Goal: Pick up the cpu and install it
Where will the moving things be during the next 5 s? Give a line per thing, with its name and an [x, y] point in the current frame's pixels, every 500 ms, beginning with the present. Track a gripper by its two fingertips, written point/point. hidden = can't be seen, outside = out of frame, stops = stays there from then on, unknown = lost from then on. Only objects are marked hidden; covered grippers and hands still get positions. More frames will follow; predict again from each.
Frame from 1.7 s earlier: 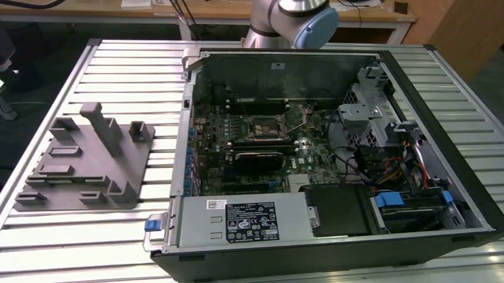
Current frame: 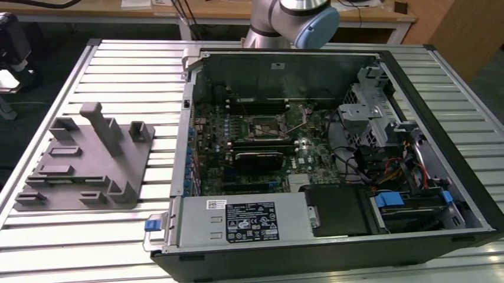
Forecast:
silver square CPU: [2, 81] [9, 81] [15, 81] [21, 81] [27, 81] [32, 80] [38, 80] [43, 80] [47, 80] [50, 80] [54, 80]
gripper: [36, 100]/[7, 101] [42, 100]/[13, 100] [48, 100]/[19, 100] [54, 99]/[24, 100] [59, 99]/[30, 99] [65, 99]/[36, 99] [69, 98]/[40, 99] [73, 98]/[44, 99] [77, 98]/[48, 98] [80, 98]/[51, 98] [83, 98]/[54, 98]

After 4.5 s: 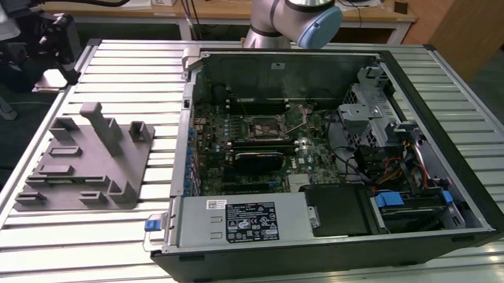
silver square CPU: [50, 80] [54, 80] [57, 79] [60, 79] [64, 79] [68, 79] [72, 79] [78, 79] [85, 79] [91, 79] [99, 78]
gripper: [80, 98]/[51, 98] [83, 98]/[54, 98] [86, 98]/[57, 98] [88, 97]/[60, 98] [91, 97]/[63, 98] [95, 97]/[66, 97] [99, 96]/[71, 97] [105, 96]/[77, 97] [110, 96]/[82, 96] [117, 95]/[89, 96] [125, 95]/[97, 95]

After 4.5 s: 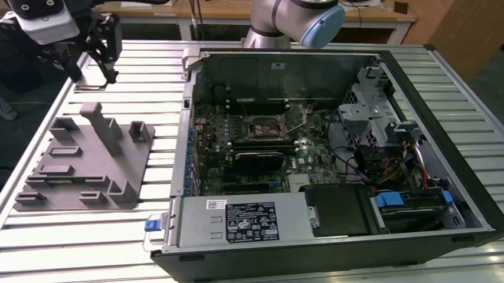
silver square CPU: [91, 79] [99, 78] [108, 78] [116, 78] [124, 78] [131, 78] [139, 77] [148, 77] [156, 77] [163, 76] [173, 76]
gripper: [117, 95]/[89, 96] [125, 95]/[97, 95] [132, 94]/[104, 95] [139, 94]/[112, 94] [147, 94]/[120, 94] [155, 93]/[127, 94] [162, 93]/[134, 93] [169, 92]/[142, 93] [177, 92]/[150, 92] [184, 91]/[157, 92] [193, 91]/[166, 91]

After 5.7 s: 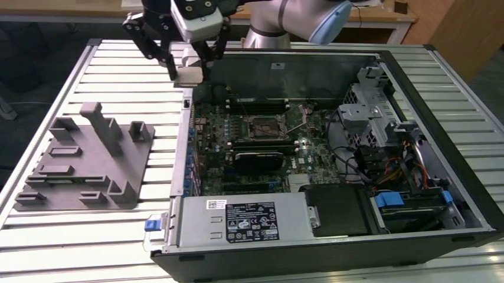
silver square CPU: [188, 76] [198, 76] [208, 75] [217, 75] [227, 75] [236, 76] [243, 77] [248, 80] [252, 84] [256, 87] [261, 90]
gripper: [208, 90]/[181, 91] [217, 90]/[190, 90] [226, 89]/[199, 90] [234, 89]/[208, 89] [244, 88]/[217, 89] [252, 88]/[225, 89] [257, 89]/[232, 89] [267, 92]/[241, 93] [271, 95]/[246, 95] [272, 98]/[248, 98] [273, 101]/[249, 101]

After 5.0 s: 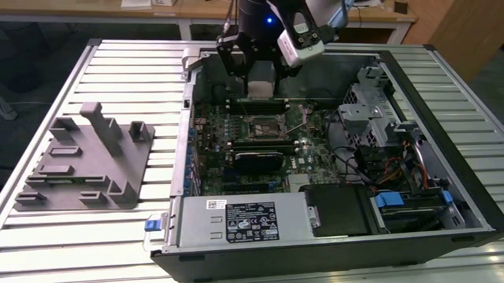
silver square CPU: [261, 90] [261, 92] [261, 93] [261, 94] [262, 96] [263, 97] [265, 97] [267, 98] [268, 99] stops
gripper: [273, 101]/[249, 101] [273, 103]/[249, 104] [273, 104]/[249, 104] [273, 105]/[250, 105] [274, 106]/[251, 106] [276, 106]/[253, 106] [278, 107]/[255, 107] [279, 107]/[257, 107] [280, 108]/[257, 108] stops

